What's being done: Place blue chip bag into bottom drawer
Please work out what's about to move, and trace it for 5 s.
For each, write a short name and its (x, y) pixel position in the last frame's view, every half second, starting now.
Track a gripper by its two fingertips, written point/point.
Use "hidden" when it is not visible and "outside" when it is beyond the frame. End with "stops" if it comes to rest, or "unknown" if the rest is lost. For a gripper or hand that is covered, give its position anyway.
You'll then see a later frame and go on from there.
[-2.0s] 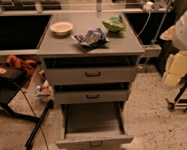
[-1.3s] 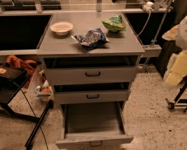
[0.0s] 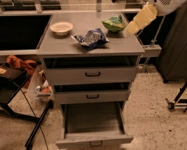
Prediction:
blue chip bag: (91, 39) (91, 39) (91, 39) (91, 39) (91, 40) (89, 40) (82, 39) (82, 38) (81, 37) (81, 37) (83, 40)
robot gripper with yellow fingers: (126, 36)/(124, 32) (121, 37)/(120, 34) (106, 40)/(104, 37) (90, 44)/(89, 40) (82, 44)/(82, 40) (76, 43)/(79, 38) (71, 42)/(75, 37) (73, 42)/(76, 36) (76, 42)/(78, 37) (77, 42)/(78, 38) (79, 46)/(80, 43)

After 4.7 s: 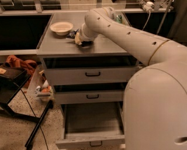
blue chip bag: (81, 37) (84, 42) (87, 46) (90, 56) (90, 74) (91, 93) (90, 103) (87, 107) (83, 110) (78, 118) (78, 121)
robot gripper with yellow fingers: (77, 42)/(78, 39) (80, 48)/(81, 45) (84, 55)/(84, 52) (86, 65)/(87, 62) (87, 83)/(87, 80) (87, 101)/(88, 99) (86, 110)/(87, 108) (83, 113)/(84, 111) (78, 114)/(79, 112) (75, 122)/(75, 120) (75, 126)/(75, 124)

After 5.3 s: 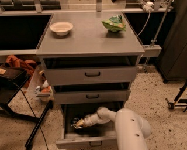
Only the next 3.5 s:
robot gripper with yellow fingers: (75, 126)/(75, 124) (78, 124)/(78, 122) (81, 122)/(82, 120) (81, 120)/(82, 119) (82, 118)/(82, 117) (90, 112)/(91, 111) (101, 108)/(102, 106) (107, 106)/(107, 105)

